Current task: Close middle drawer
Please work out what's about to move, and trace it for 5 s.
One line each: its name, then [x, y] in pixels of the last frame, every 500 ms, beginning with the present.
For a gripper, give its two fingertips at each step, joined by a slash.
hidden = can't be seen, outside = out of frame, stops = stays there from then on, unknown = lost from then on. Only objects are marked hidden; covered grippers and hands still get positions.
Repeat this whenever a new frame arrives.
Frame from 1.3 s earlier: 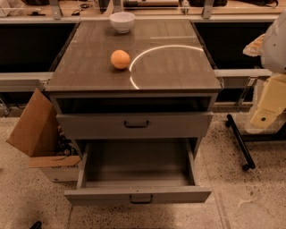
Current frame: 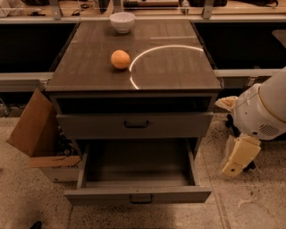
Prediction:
robot gripper: [216, 103]/[225, 176] [213, 110]/[220, 184] [201, 134]/[210, 205] [188, 160]/[199, 226] [185, 166]/[197, 227] [182, 175]/[199, 227] [179, 189]/[192, 227] [178, 205]/[183, 223] [179, 207]/[181, 212] [181, 204]/[183, 207] [182, 202]/[184, 205]

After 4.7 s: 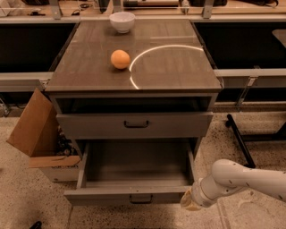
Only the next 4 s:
gray drawer with black handle: [138, 174] [138, 172] [138, 169] [138, 166] [138, 163] [138, 160] [138, 156] [138, 152] [138, 148]
robot gripper: [181, 204]/[183, 207] [181, 200]/[183, 203] [179, 193]/[181, 196] [180, 191]/[182, 194] [181, 185]/[183, 188] [181, 179]/[183, 182] [182, 172]/[183, 175] [182, 165]/[183, 168] [180, 159]/[181, 162]

